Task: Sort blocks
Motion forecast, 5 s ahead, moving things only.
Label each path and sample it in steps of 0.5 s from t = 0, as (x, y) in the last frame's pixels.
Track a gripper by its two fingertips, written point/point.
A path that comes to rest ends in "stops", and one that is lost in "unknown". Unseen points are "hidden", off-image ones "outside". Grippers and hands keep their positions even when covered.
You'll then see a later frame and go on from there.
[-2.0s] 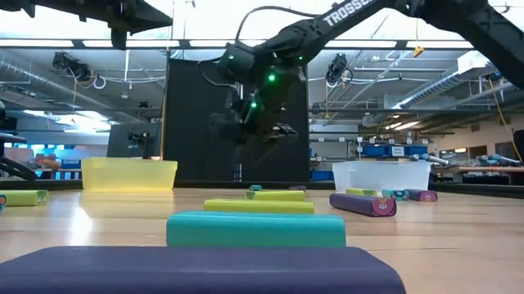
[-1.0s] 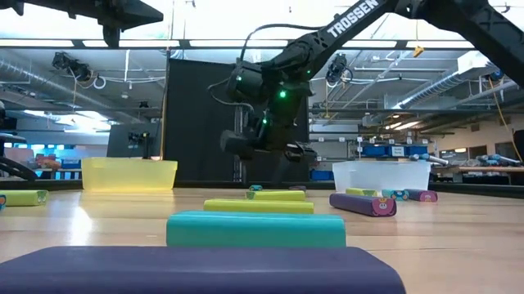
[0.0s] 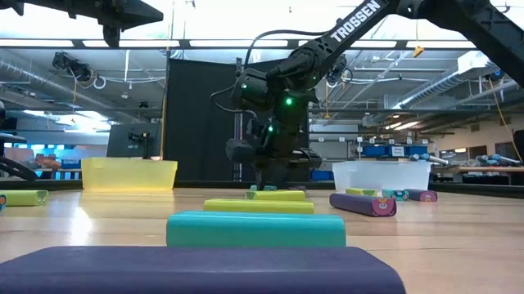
robot's left gripper: (163, 17)/(164, 16) (163, 15)/(163, 15) (162, 15)/(162, 15) (163, 13)/(163, 12) (163, 6)/(163, 5) (162, 4)/(162, 3) (163, 6)/(162, 5) (162, 13)/(162, 12) (166, 41)/(166, 40) (207, 107)/(208, 106) (260, 154)/(265, 149)
robot's right gripper: (259, 195)/(270, 196) (252, 186)/(263, 187) (171, 122)/(181, 129) (75, 12)/(89, 31) outside outside outside outside (192, 59)/(193, 60) (326, 59)/(327, 60) (366, 47)/(367, 48)

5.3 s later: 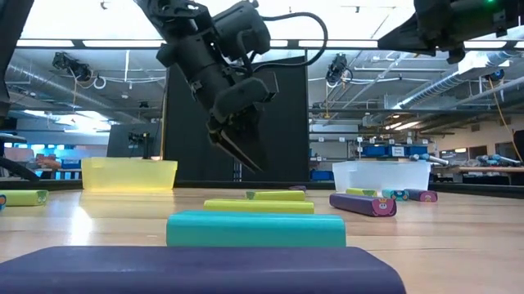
lime green block: (276, 196) (276, 196) (276, 196) (276, 196) (277, 195) (265, 163) (216, 114) (164, 123) (143, 150) (133, 186) (133, 186)
robot's left gripper: (259, 172)/(265, 170) (266, 177)/(277, 172) (271, 185)/(284, 181) (269, 208)/(281, 210) (267, 214)/(270, 216) (274, 153)/(277, 153) (207, 110)/(212, 111) (156, 124)/(161, 126) (134, 142)/(142, 146) (161, 130)/(178, 129) (208, 78)/(216, 66)
robot's right gripper: (377, 47)/(378, 47) (377, 47)/(378, 47) (377, 47)/(378, 47) (378, 47)/(378, 48) (378, 47)/(378, 47) (378, 46)/(379, 46) (378, 42)/(379, 43) (376, 40)/(377, 41) (375, 38)/(376, 39) (374, 39)/(375, 40) (314, 70)/(314, 71)

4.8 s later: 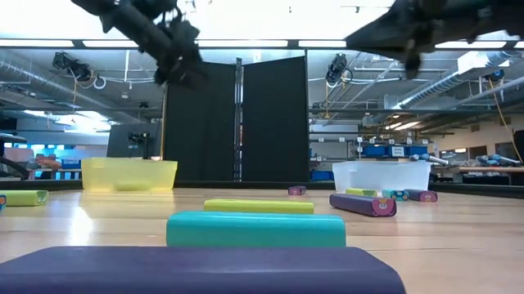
purple block: (363, 205) (363, 205) (363, 205) (376, 205) (388, 204) (355, 108) (367, 111) hidden hidden hidden hidden
robot's left gripper: (202, 89)/(213, 79) (208, 72)/(215, 59) (206, 75)/(212, 62) (205, 76)/(212, 63) (205, 76)/(212, 63) (208, 73)/(214, 60) (206, 75)/(213, 62) (207, 75)/(213, 61) (212, 87)/(220, 74) (237, 87)/(245, 74) (215, 96)/(220, 84)
robot's right gripper: (340, 44)/(340, 45) (322, 119)/(327, 123) (327, 172)/(352, 177) (339, 216)/(365, 214) (347, 215)/(359, 213) (319, 96)/(329, 99) (353, 110)/(361, 107) (358, 144)/(375, 140) (331, 109)/(350, 107) (302, 88)/(319, 94) (282, 99)/(300, 106)

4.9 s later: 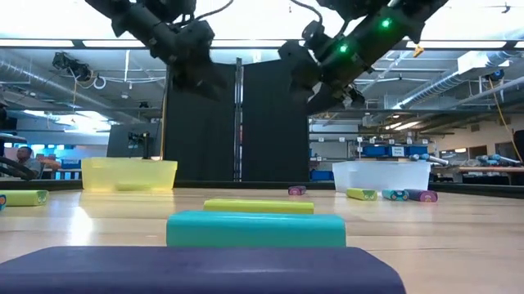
lime green block: (18, 198) (18, 198) (18, 198) (18, 198) (18, 198) (24, 197) (34, 181) (147, 112) (145, 124) hidden hidden
robot's left gripper: (218, 98)/(225, 87) (166, 114)/(160, 104) (82, 129)/(43, 119) (40, 180)/outside (26, 201)/outside (23, 209)/outside (46, 183)/(33, 185) (150, 112)/(153, 114) (144, 123)/(150, 125) (151, 124)/(162, 126) (199, 100)/(202, 93)
robot's right gripper: (281, 108)/(300, 115) (282, 86)/(297, 93) (282, 86)/(296, 92) (282, 86)/(296, 91) (283, 85)/(296, 91) (283, 85)/(296, 91) (283, 86)/(295, 91) (279, 77)/(290, 83) (278, 72)/(289, 79) (279, 71)/(289, 77) (274, 53)/(281, 69)

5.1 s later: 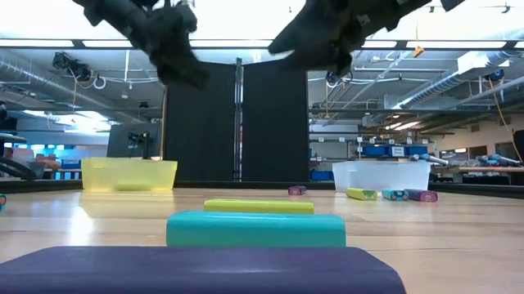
lime green block: (259, 209) (259, 209) (259, 209) (259, 208) (227, 158) (178, 102) (154, 94) (168, 110) (165, 118) (164, 125) (165, 128)
robot's left gripper: (207, 88)/(208, 79) (203, 72)/(204, 62) (202, 69)/(203, 59) (202, 66)/(203, 56) (178, 22)/(176, 4) (156, 6)/outside outside outside stops
robot's right gripper: (268, 54)/(276, 71) (260, 143)/(262, 156) (272, 213)/(274, 208) (287, 234)/(288, 230) (241, 162)/(245, 161) (179, 99)/(186, 101) (148, 101)/(155, 104) (169, 100)/(176, 105) (163, 111)/(168, 118) (162, 121)/(167, 127) (162, 125)/(168, 131)

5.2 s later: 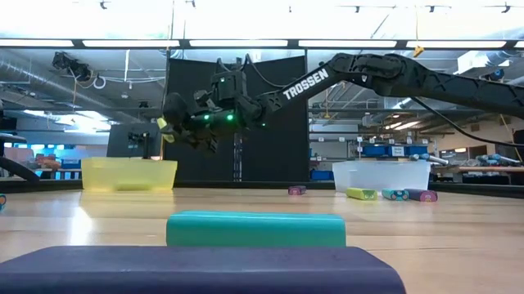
lime green block: (165, 130) (164, 141) (162, 139) (164, 147) (160, 176) (154, 185) stops
robot's left gripper: outside outside outside outside outside outside outside (159, 7)/outside (227, 93)/(237, 85) (276, 162)/(291, 160) (283, 172)/(309, 172)
robot's right gripper: (162, 128)/(168, 134) (161, 139)/(167, 144) (160, 138)/(166, 143) (160, 137)/(167, 144) (158, 135)/(167, 143) (155, 99)/(165, 109) (153, 62)/(153, 63) (217, 67)/(217, 67) (310, 43)/(311, 43) (354, 51)/(354, 52) (356, 53)/(356, 53)

